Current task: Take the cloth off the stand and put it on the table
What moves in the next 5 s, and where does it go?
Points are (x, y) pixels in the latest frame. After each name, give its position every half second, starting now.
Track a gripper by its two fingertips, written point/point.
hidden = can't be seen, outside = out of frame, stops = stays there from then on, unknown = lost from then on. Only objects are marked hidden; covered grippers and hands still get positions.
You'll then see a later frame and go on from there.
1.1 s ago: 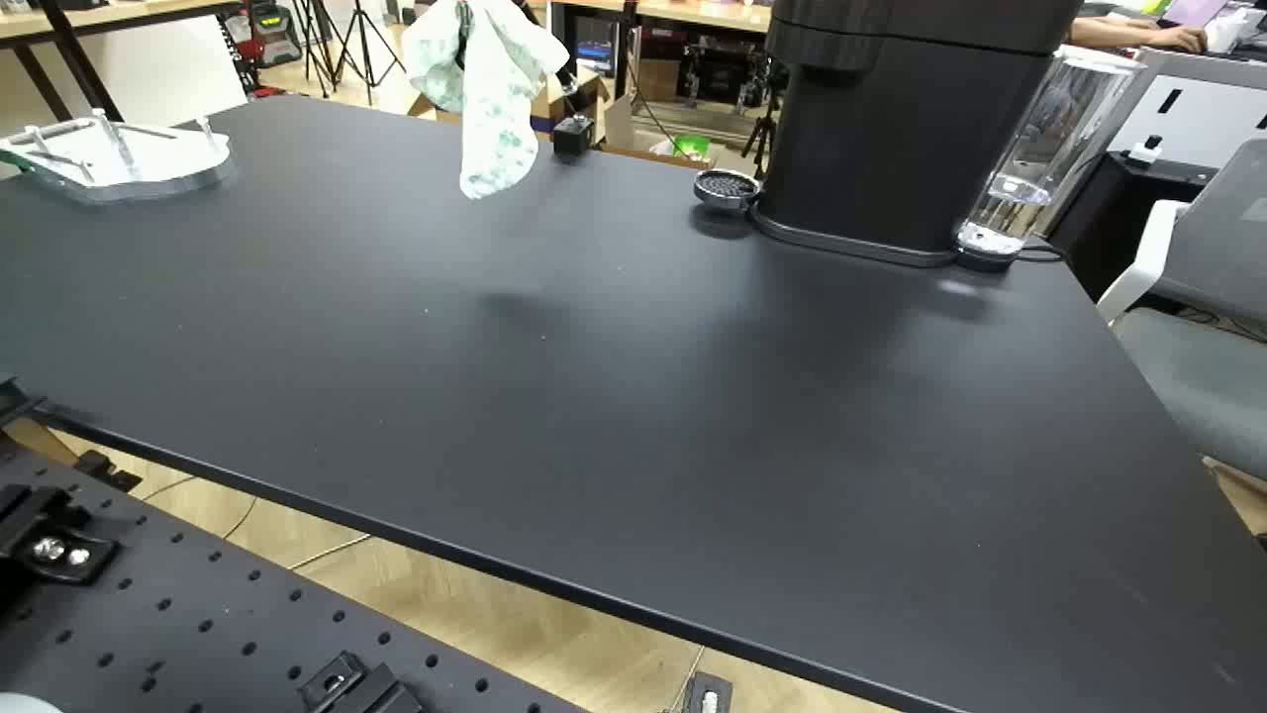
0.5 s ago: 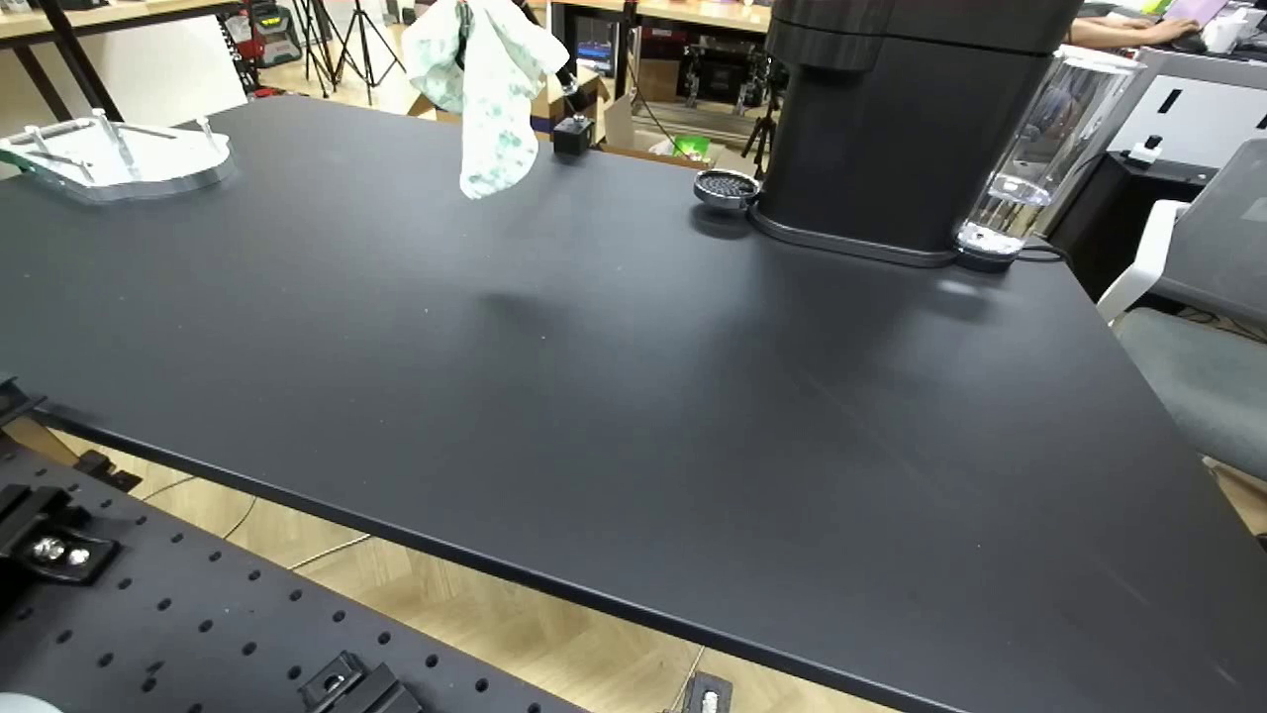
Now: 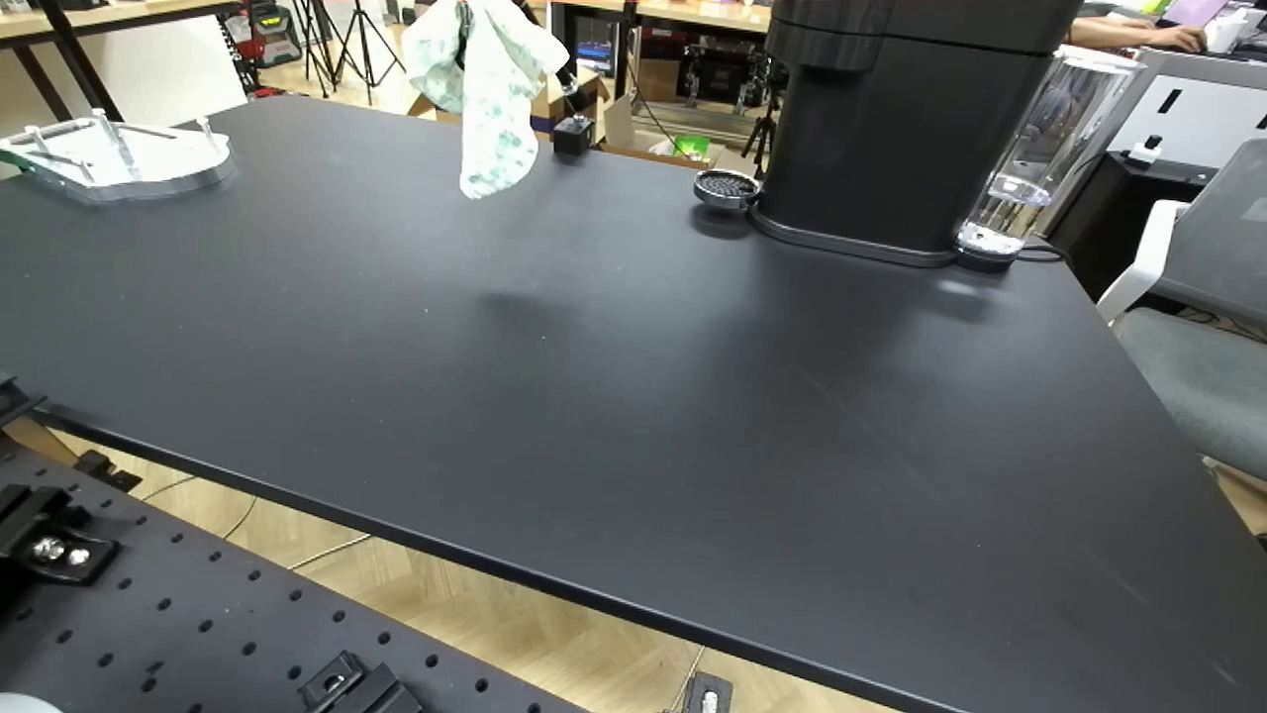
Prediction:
white cloth with green pattern: (487, 85) (487, 85) (487, 85) (487, 85) (487, 85) (489, 85) (483, 84) (458, 83) (465, 162) (489, 205) (512, 240)
black two-finger robot gripper: outside outside outside outside (441, 34)/(521, 22) (460, 33)/(492, 31) (457, 24)/(469, 24) (415, 7)/(427, 7) (433, 78)/(446, 80) (460, 126)/(474, 128) (485, 147)/(510, 146)

